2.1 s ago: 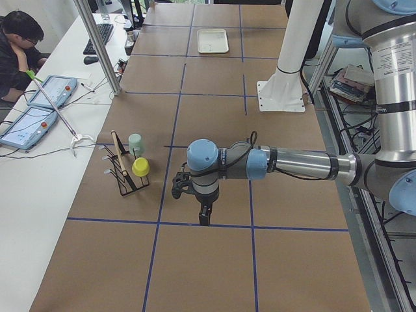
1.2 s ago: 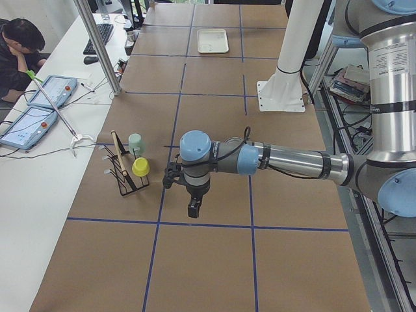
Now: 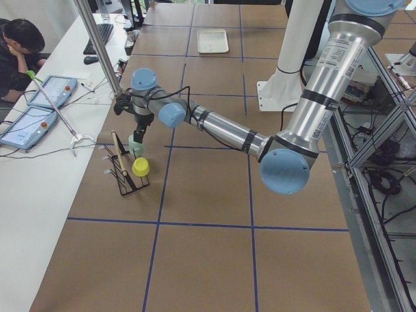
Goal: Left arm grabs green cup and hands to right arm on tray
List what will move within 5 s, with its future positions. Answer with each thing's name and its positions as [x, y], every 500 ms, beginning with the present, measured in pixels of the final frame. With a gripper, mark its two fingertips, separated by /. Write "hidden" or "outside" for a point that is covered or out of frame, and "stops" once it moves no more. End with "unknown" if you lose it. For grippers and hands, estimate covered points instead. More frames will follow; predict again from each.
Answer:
pale green cup: [136, 144] [136, 144] [136, 144] [136, 144] [136, 144] [134, 144] [134, 138] [140, 127] [146, 117] hidden hidden
robot's left gripper: [140, 143]/[148, 127] [127, 140]/[134, 126] [128, 143]/[134, 130] [132, 146]/[138, 132] [132, 147]/[138, 133] [131, 146]/[136, 136] [127, 143]/[131, 133] [128, 127]/[132, 116] [141, 118]/[142, 106] [153, 114]/[152, 101] [169, 104]/[166, 92]
robot's right gripper: [221, 4]/outside [220, 4]/outside [221, 4]/outside [221, 4]/outside [221, 4]/outside [221, 4]/outside [221, 4]/outside [220, 4]/outside [216, 5]/outside [207, 15]/[207, 12] [203, 35]/[203, 36]

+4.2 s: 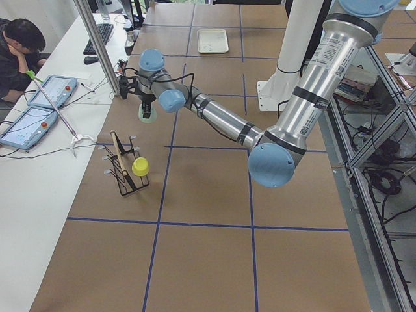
pale green cup: [148, 113] hidden hidden hidden hidden hidden [221, 49] [224, 48] [227, 47] stops
robot's left gripper: [145, 117]/[145, 105] [157, 111]/[156, 99] [176, 100]/[173, 87] [191, 83]/[188, 71] [206, 71]/[204, 59] [215, 64]/[213, 51] [219, 60]/[216, 48] [222, 60]/[219, 48] [226, 59]/[222, 47] [228, 58]/[225, 46] [229, 57]/[225, 45]
robot's right gripper: [214, 7]/[212, 2] [204, 20]/[204, 18] [205, 41]/[205, 43] [222, 46]/[220, 54] [233, 39]/[230, 52] [231, 35]/[229, 50] [228, 33]/[226, 48] [227, 32]/[225, 48] [226, 32]/[224, 47] [225, 33]/[224, 48] [224, 40]/[223, 47]

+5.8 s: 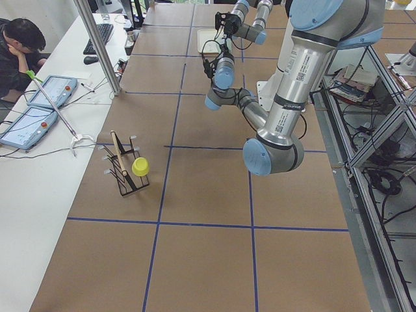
pale green cup: [226, 45] [221, 51] [216, 56] [213, 53] [210, 42] [207, 31] [207, 28] [208, 28] [209, 27] [208, 30] [207, 32]
robot's left gripper: [230, 60]/[225, 44] [217, 60]/[211, 43] [195, 70]/[190, 53] [184, 98]/[181, 82] [175, 120]/[179, 107] [171, 161]/[181, 147] [191, 210]/[198, 188] [210, 228]/[215, 204] [209, 226]/[213, 203] stops
robot's right gripper: [223, 43]/[223, 44] [223, 44]/[223, 44] [217, 52]/[217, 53] [204, 59]/[204, 60] [203, 48]/[203, 48] [206, 35]/[206, 35] [210, 27]/[210, 27] [209, 29]/[209, 29] [208, 31]/[208, 31] [209, 34]/[209, 33] [211, 35]/[210, 30]

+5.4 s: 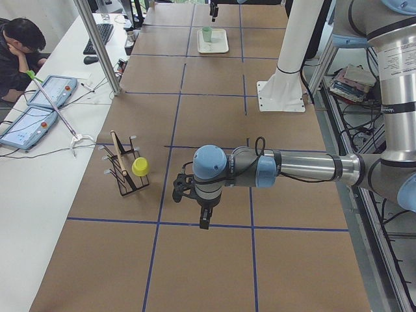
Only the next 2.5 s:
robot's left gripper: [206, 224]/[210, 201] [205, 226]/[210, 202] [208, 229]/[212, 206] [212, 233]/[215, 209] [211, 231]/[215, 207] [211, 230]/[214, 206]
robot's right gripper: [213, 23]/[211, 17] [219, 10]/[216, 5] [223, 8]/[221, 3] stops

